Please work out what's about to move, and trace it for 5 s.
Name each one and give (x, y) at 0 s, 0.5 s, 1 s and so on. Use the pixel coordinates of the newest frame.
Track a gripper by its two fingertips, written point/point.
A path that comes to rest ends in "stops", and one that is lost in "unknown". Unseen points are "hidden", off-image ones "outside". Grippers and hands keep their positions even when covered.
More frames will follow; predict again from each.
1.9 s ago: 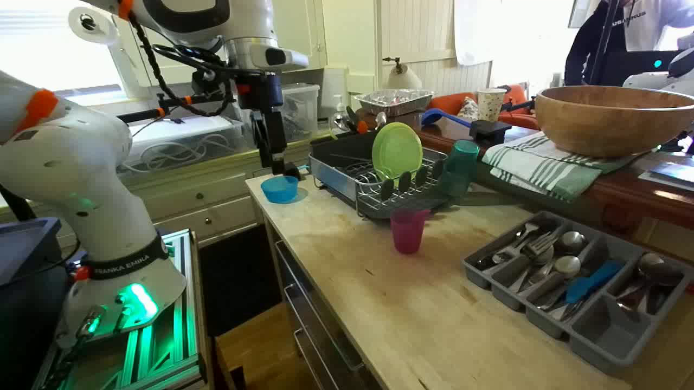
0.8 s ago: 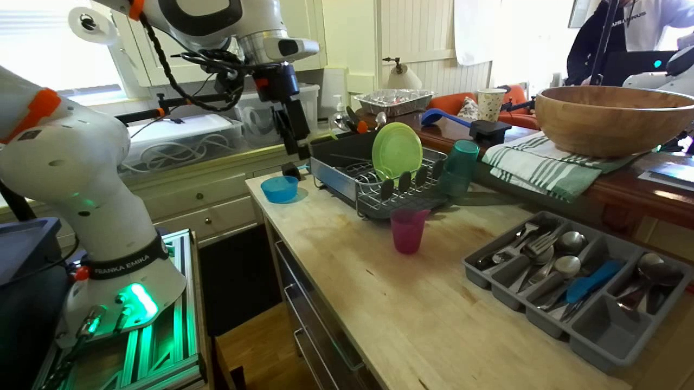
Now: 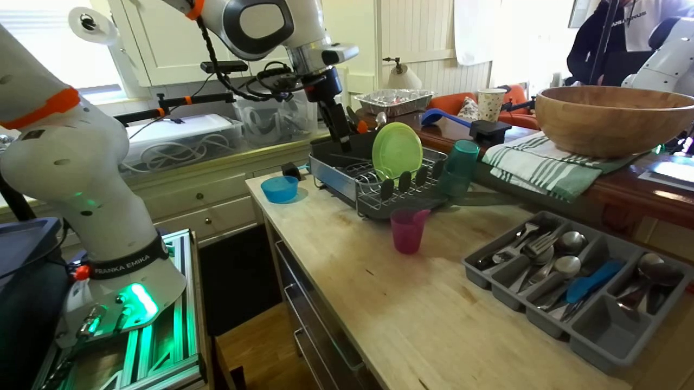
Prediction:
lime green plastic plate: (397, 153) (397, 153) (397, 153) (397, 153) (397, 153) (397, 153) (397, 153) (397, 152) (395, 136) (394, 120) (374, 118)
gripper: (348, 151)/(338, 142) (351, 149)/(344, 139) (374, 142)/(371, 128) (396, 135)/(395, 118) (412, 128)/(412, 110) (411, 134)/(411, 118) (411, 142)/(410, 133) (411, 140)/(410, 136) (413, 118)/(412, 116) (403, 101)/(402, 100) (383, 95)/(381, 94)

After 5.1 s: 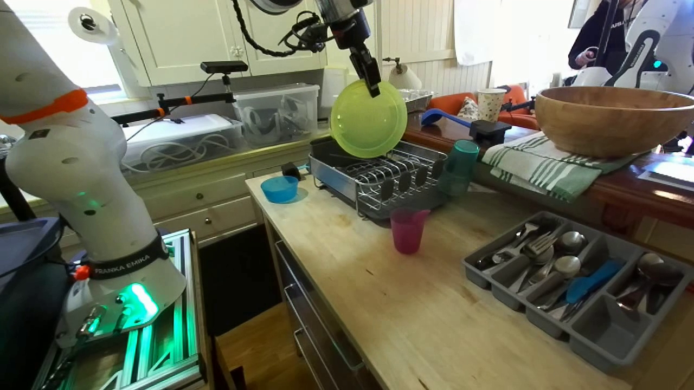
lime green plastic plate: (369, 118) (352, 133) (341, 164) (337, 199) (352, 231) (371, 256) (390, 274) (403, 290) (419, 310) (419, 315) (420, 321)
gripper: (378, 97)/(376, 96) (362, 109)/(360, 109) (354, 139)/(351, 139) (351, 170)/(348, 170) (362, 197)/(359, 197) (379, 217)/(375, 216) (389, 238)/(385, 238) (400, 248)/(395, 248) (407, 258)/(390, 255) (420, 252)/(384, 249) (416, 224)/(383, 220)

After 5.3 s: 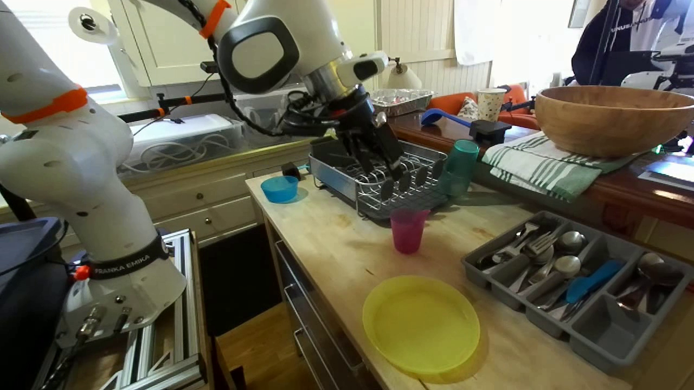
lime green plastic spoon: (339, 144) (339, 144) (339, 144) (339, 144) (339, 144) (339, 144) (339, 144) (339, 144) (340, 144) (344, 143) (346, 127)
gripper: (398, 179)/(371, 173) (379, 130)/(356, 124) (357, 119)/(336, 112) (348, 125)/(328, 117) (346, 123)/(326, 116) (340, 114)/(316, 113) (335, 125)/(310, 125) (335, 132)/(311, 133) (333, 133)/(323, 134) (334, 130)/(332, 130) (336, 114)/(334, 114)

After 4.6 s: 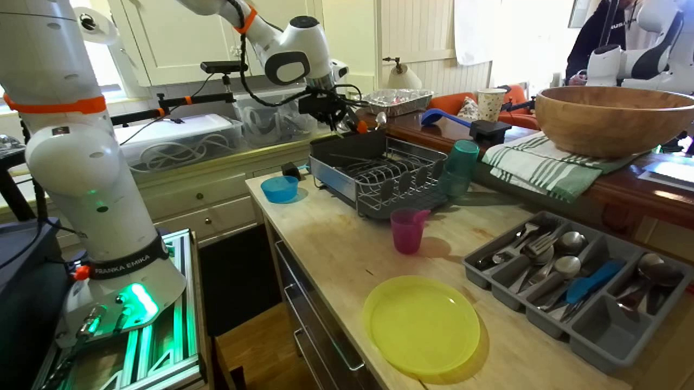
lime green plastic spoon: (345, 143) (347, 123) (345, 117) (343, 113) (340, 125) (338, 154) (340, 171) (344, 179) (353, 200) (373, 249) (396, 288)
gripper: (335, 129)/(333, 129) (336, 108)/(334, 108) (330, 85)/(328, 85) (328, 85)/(326, 85) (329, 97)/(326, 97) (328, 127)/(326, 127) (324, 147)/(321, 146) (325, 147)/(322, 146) (337, 167)/(334, 167) (350, 211)/(347, 211) (375, 248)/(371, 249)

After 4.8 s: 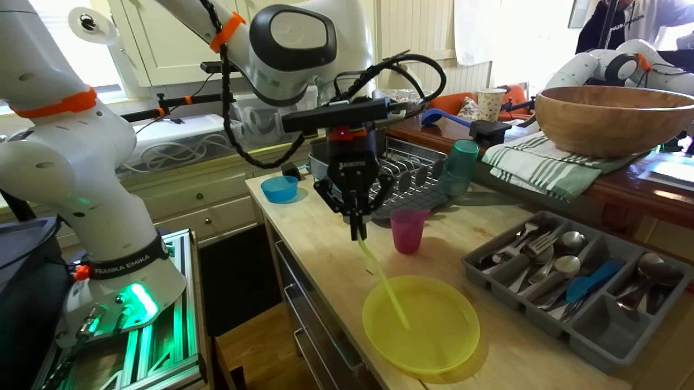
lime green plastic spoon: (386, 281) (410, 298) (417, 310) (419, 317) (423, 322) stops
gripper: (362, 239)/(358, 239) (387, 256)/(384, 257) (391, 267)/(387, 267) (408, 265)/(381, 268) (413, 247)/(366, 249) (383, 222)/(338, 217) (352, 197)/(318, 192) (351, 196)/(317, 192) (326, 198)/(297, 192) (314, 188)/(286, 186) (312, 183)/(284, 182)

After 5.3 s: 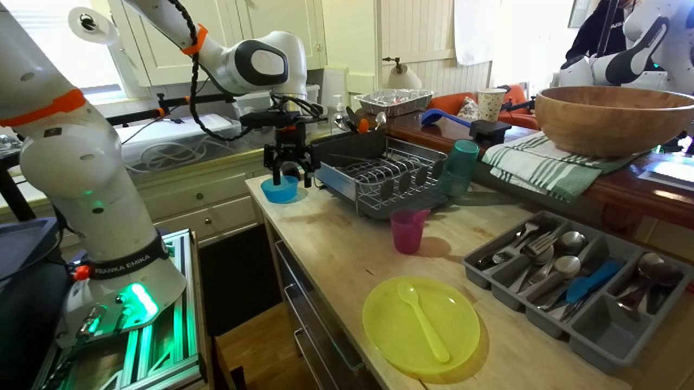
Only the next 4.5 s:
small blue plastic bowl: (280, 190) (280, 190) (280, 190) (280, 190) (280, 190) (280, 190) (280, 193) (281, 197) (283, 204) (287, 213)
gripper: (308, 187)/(279, 185) (300, 193)/(271, 190) (298, 192)/(272, 187) (298, 186)/(272, 181) (298, 186)/(272, 182) (295, 193)/(278, 190) (293, 196)/(285, 195) (294, 197)/(293, 197) (303, 203)/(301, 203) (307, 215)/(306, 215)

